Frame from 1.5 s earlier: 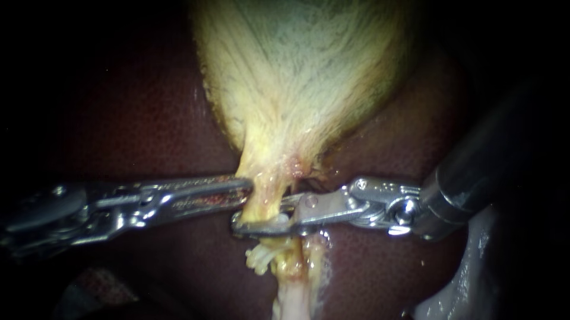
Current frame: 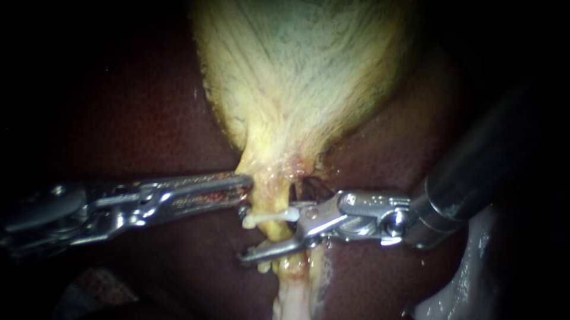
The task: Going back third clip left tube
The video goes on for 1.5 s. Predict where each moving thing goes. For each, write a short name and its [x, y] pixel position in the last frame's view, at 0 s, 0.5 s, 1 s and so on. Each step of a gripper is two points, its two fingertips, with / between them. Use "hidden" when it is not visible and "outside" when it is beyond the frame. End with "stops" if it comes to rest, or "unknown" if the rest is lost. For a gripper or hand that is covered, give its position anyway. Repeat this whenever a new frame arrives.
right gripper: [241, 210]/[240, 260] [278, 204]/[280, 252] [326, 188]/[330, 237] [362, 164]/[366, 221]

